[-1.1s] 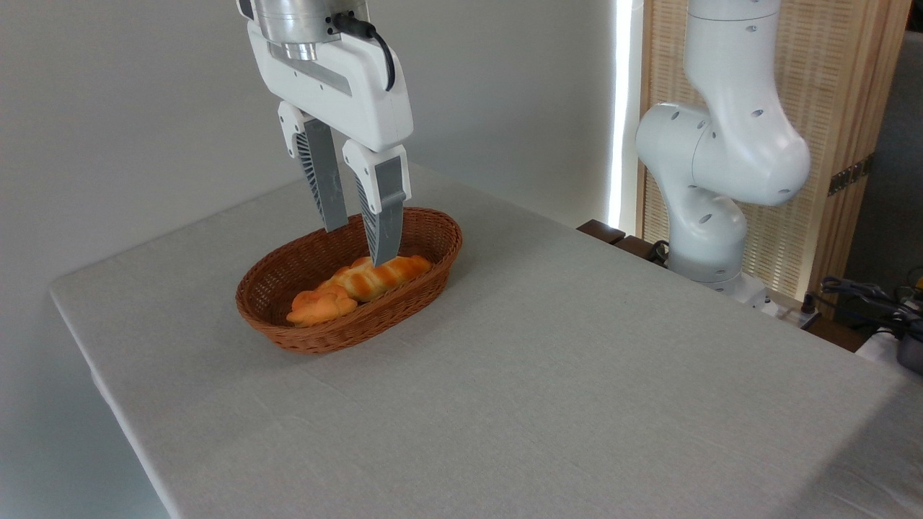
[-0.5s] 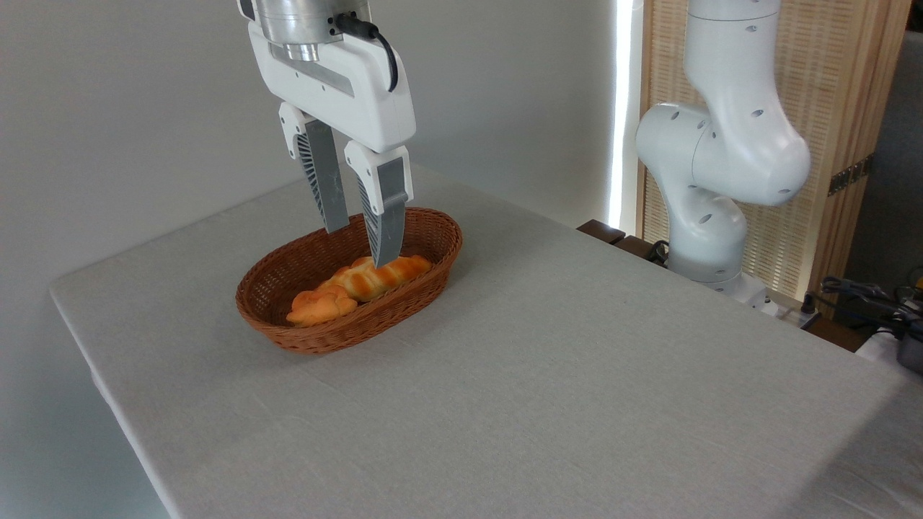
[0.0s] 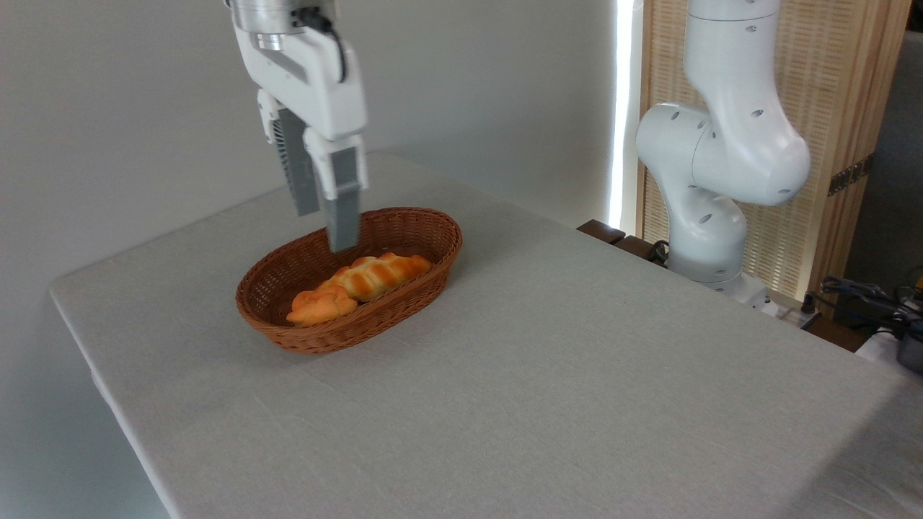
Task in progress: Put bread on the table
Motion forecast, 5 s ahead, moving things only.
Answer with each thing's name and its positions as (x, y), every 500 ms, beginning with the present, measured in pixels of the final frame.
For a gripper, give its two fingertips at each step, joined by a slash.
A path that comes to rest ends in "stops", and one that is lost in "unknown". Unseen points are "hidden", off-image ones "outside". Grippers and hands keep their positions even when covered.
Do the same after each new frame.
round orange bread roll: (323, 307) (323, 307) (323, 307) (323, 307) (323, 307) (323, 307) (323, 307) (318, 300) (308, 272) (338, 261) (372, 308)
robot gripper: (343, 249)/(306, 213) (326, 266)/(302, 228) (324, 290)/(306, 251) (317, 312)/(303, 272) (318, 322)/(305, 281) (321, 326)/(308, 287) (321, 323)/(310, 291) (317, 307)/(310, 289) (310, 275)/(305, 259) (339, 264)/(332, 249) (366, 313)/(366, 295)

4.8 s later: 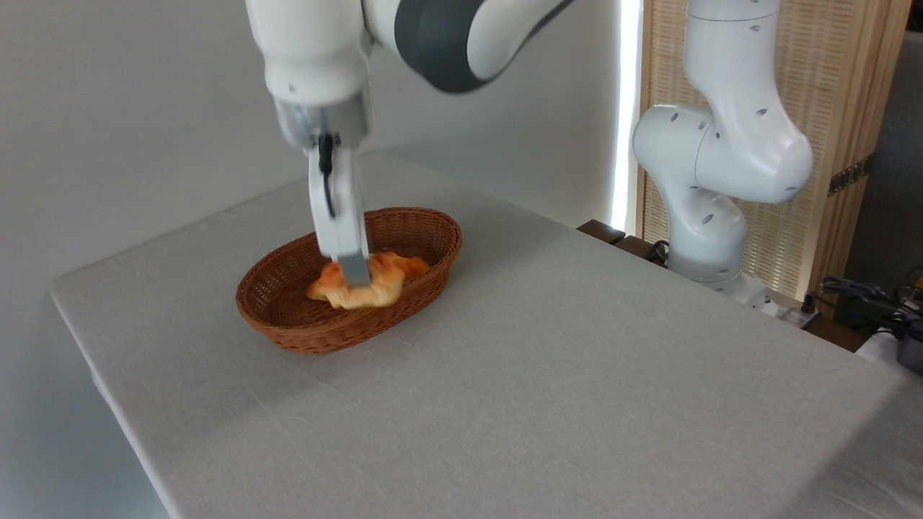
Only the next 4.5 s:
round orange bread roll: (362, 283) (387, 347) (387, 366) (387, 385) stops
robot gripper: (358, 285)/(353, 268) (379, 353)/(385, 334) (375, 365)/(386, 327) (371, 378)/(387, 320) (356, 329)/(347, 275) (364, 285)/(334, 237) (389, 265)/(349, 225) (389, 271)/(347, 237) stops

